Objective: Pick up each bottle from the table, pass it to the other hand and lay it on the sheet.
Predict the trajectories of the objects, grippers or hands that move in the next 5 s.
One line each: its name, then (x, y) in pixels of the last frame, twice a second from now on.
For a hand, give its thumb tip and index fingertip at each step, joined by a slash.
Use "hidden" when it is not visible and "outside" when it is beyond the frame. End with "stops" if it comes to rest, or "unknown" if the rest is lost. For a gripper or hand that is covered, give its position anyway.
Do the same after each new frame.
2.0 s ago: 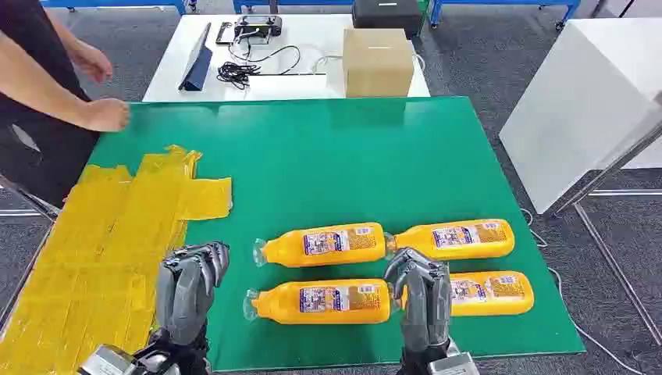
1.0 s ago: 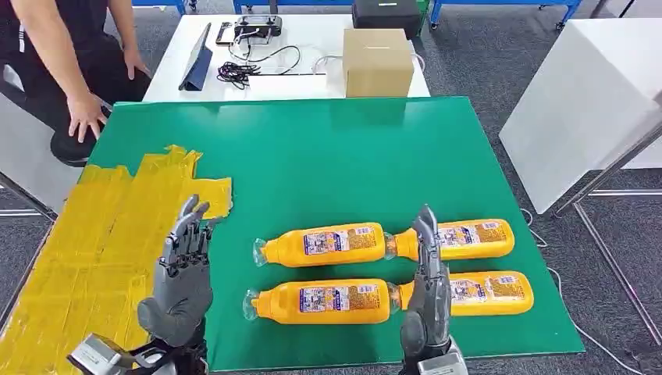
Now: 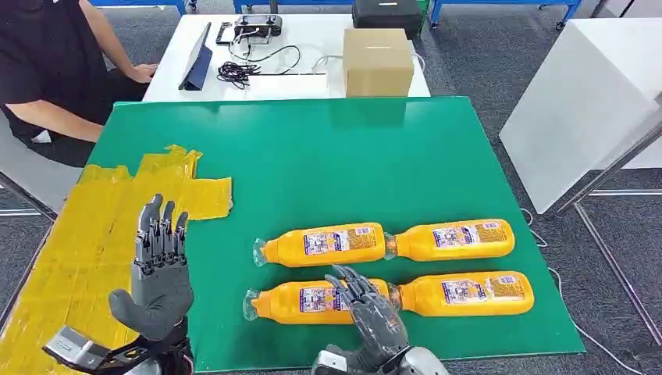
orange detergent bottle: (321, 302) (321, 302) (321, 302) (321, 302) (321, 302) (317, 287) (316, 286) (300, 276) (301, 257) (292, 231) (255, 233)
left robot hand: (114, 295)/(157, 196) (111, 294)/(154, 196) (111, 294)/(153, 197) (111, 290)/(154, 194) (113, 280)/(157, 187) (112, 271)/(157, 178) (113, 268)/(157, 176) (138, 265)/(157, 192) (181, 259)/(168, 200) (221, 259)/(196, 201) (232, 262)/(205, 205)
right robot hand: (325, 349)/(327, 277) (327, 351)/(327, 280) (338, 344)/(337, 276) (335, 337)/(337, 272) (332, 331)/(333, 267) (332, 315)/(323, 265) (330, 312)/(322, 265) (312, 315)/(316, 258) (309, 305)/(324, 242) (303, 277)/(320, 219) (279, 276)/(284, 217)

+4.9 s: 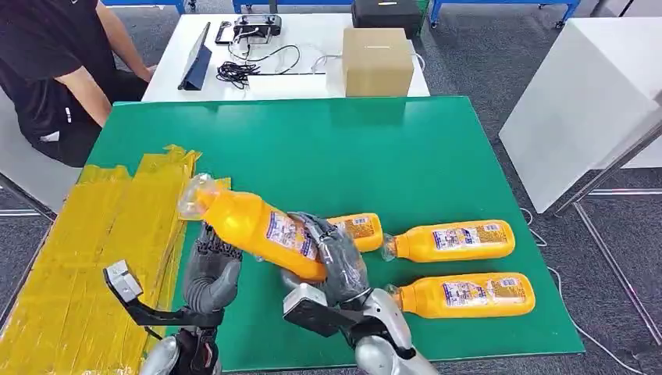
orange detergent bottle: (261, 230) (234, 243) (222, 249) (214, 246) (178, 231) (156, 240) (165, 231) (184, 193) (179, 210) (175, 224) (168, 234)
left robot hand: (234, 262)/(205, 207) (225, 260)/(208, 196) (213, 257)/(202, 204) (210, 249)/(190, 203) (199, 242)/(163, 196) (184, 253)/(170, 202) (180, 252)/(178, 206) (190, 247)/(190, 194) (187, 233)/(165, 182) (170, 229)/(150, 177) (160, 227)/(155, 174)
right robot hand: (283, 274)/(290, 215) (261, 283)/(262, 225) (254, 286)/(250, 228) (257, 299)/(252, 226) (269, 296)/(285, 223) (295, 285)/(312, 217) (316, 273)/(324, 209) (333, 262)/(332, 202) (346, 266)/(350, 211) (348, 259)/(353, 214) (348, 252)/(356, 213)
human hand on the left: (124, 131)/(124, 147) (124, 131)/(124, 147) (124, 131)/(124, 147) (124, 131)/(124, 147) (124, 131)/(124, 147) (124, 131)/(124, 147) (124, 131)/(124, 147) (124, 131)/(124, 147) (122, 131)/(125, 145) (126, 111)/(138, 123) (141, 197)/(130, 221)

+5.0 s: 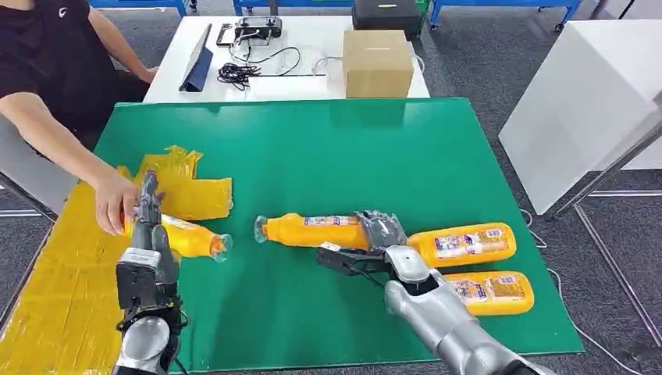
orange detergent bottle: (168, 234) (136, 146) (127, 95) (162, 76) (184, 69) stops
orange detergent bottle: (323, 231) (280, 221) (255, 215) (239, 216) (206, 234) (187, 250) (178, 258) (173, 254) (150, 270) (143, 271) (149, 269)
left robot hand: (160, 227)/(155, 174) (166, 251)/(164, 204) (196, 261)/(173, 218) (222, 263)/(180, 222) (223, 266)/(181, 226) (208, 269)/(186, 214) (199, 271)/(176, 225) (190, 271)/(164, 227) (171, 284)/(152, 235) (157, 295)/(152, 244) (137, 299)/(132, 239)
right robot hand: (348, 252)/(356, 213) (315, 256)/(327, 205) (296, 258)/(309, 200) (284, 259)/(294, 201) (265, 272)/(265, 216) (250, 283)/(245, 227) (247, 294)/(244, 235) (267, 321)/(282, 245) (306, 330)/(327, 248) (375, 344)/(394, 264) (468, 362)/(483, 285)
human hand on the left: (141, 197)/(130, 221) (113, 143)/(118, 167) (116, 110)/(133, 132) (155, 93)/(172, 112) (131, 67)/(142, 78) (119, 115)/(125, 128) (116, 133)/(119, 148) (117, 133)/(116, 150) (116, 134)/(116, 150) (117, 131)/(124, 143) (123, 180)/(110, 201)

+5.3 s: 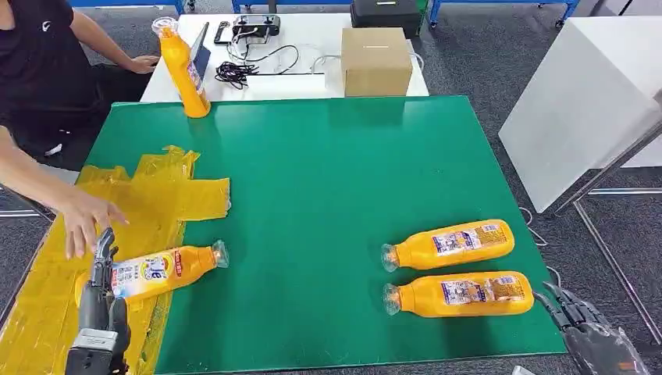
orange detergent bottle: (150, 273) (143, 241) (139, 150) (138, 76) (143, 75) (149, 73) stops
orange detergent bottle: (463, 294) (463, 294) (463, 294) (464, 295) (466, 300) (469, 305) (457, 298) (416, 252) (406, 220) (353, 204) (265, 218)
left robot hand: (121, 301)/(112, 232) (126, 294)/(124, 224) (127, 292)/(126, 220) (127, 289)/(127, 216) (124, 286)/(126, 211) (120, 282)/(124, 207) (115, 284)/(126, 207) (118, 300)/(139, 218) (163, 299)/(159, 214) (217, 297)/(186, 210) (239, 291)/(196, 212)
right robot hand: (520, 371)/(535, 294) (538, 337)/(545, 271) (528, 331)/(536, 269) (519, 328)/(527, 268) (510, 330)/(514, 274) (501, 332)/(502, 279) (479, 325)/(478, 273) (427, 291)/(439, 233) (406, 265)/(434, 211) (361, 249)/(384, 195) (297, 257)/(302, 201)
human hand on the left: (127, 222)/(94, 252) (124, 221)/(104, 263) (129, 148)/(131, 180) (131, 92)/(151, 117) (126, 109)/(138, 131) (120, 126)/(125, 144) (115, 140)/(114, 155) stops

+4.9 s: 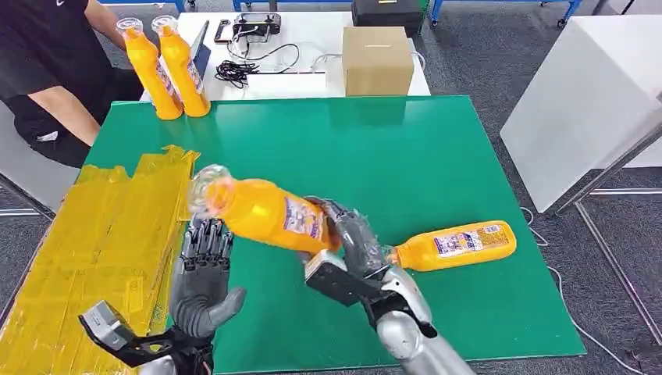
orange detergent bottle: (271, 213) (239, 236) (212, 254) (210, 256) (214, 261) (218, 270) (223, 273) (215, 275) (176, 269) (138, 264) (170, 268)
left robot hand: (241, 291)/(197, 213) (230, 290)/(194, 204) (221, 289)/(190, 201) (222, 288)/(183, 217) (232, 295)/(193, 204) (246, 298)/(218, 207) (251, 301)/(230, 233) (243, 300)/(219, 239) (204, 291)/(190, 235) (165, 282)/(161, 231) (191, 296)/(179, 236)
right robot hand: (302, 254)/(307, 198) (279, 272)/(282, 213) (258, 289)/(259, 227) (249, 296)/(248, 235) (247, 300)/(247, 240) (252, 305)/(249, 245) (255, 307)/(251, 247) (261, 308)/(257, 248) (293, 305)/(292, 236) (325, 301)/(326, 224) (373, 290)/(379, 219)

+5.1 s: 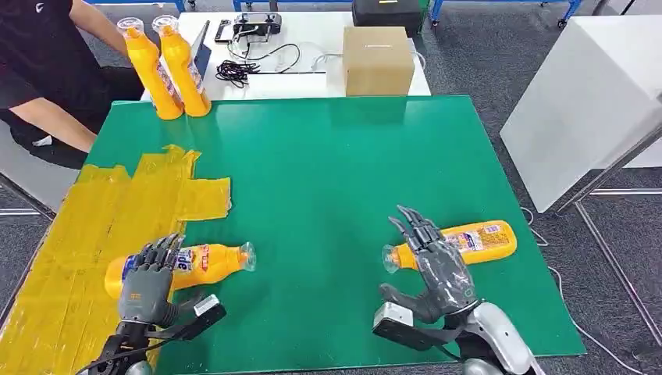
orange detergent bottle: (177, 268) (174, 266) (171, 263) (149, 237) (102, 130) (119, 78) stops
orange detergent bottle: (453, 246) (453, 246) (453, 246) (453, 246) (453, 246) (450, 246) (432, 240) (398, 220) (365, 201) (293, 193) (246, 216)
left robot hand: (197, 299)/(182, 237) (159, 290)/(149, 223) (121, 280)/(116, 208) (92, 270)/(90, 195) (96, 264)/(94, 187) (92, 260)/(96, 184) (94, 259)/(109, 186) (114, 269)/(136, 198) (133, 279)/(162, 209) (221, 280)/(203, 205) (242, 274)/(203, 210)
right robot hand: (383, 288)/(390, 218) (430, 285)/(439, 221) (478, 282)/(489, 225) (510, 275)/(520, 225) (488, 262)/(491, 215) (475, 264)/(476, 220) (451, 262)/(453, 222) (415, 253)/(423, 211) (379, 243)/(393, 200) (308, 236)/(322, 185) (280, 260)/(282, 208)
human hand on the left: (112, 143)/(112, 160) (122, 177)/(119, 196) (132, 211)/(127, 232) (126, 221)/(120, 246) (95, 140)/(105, 170) (110, 90)/(128, 112) (107, 88)/(113, 100) (111, 112)/(115, 125) (115, 136)/(118, 150) stops

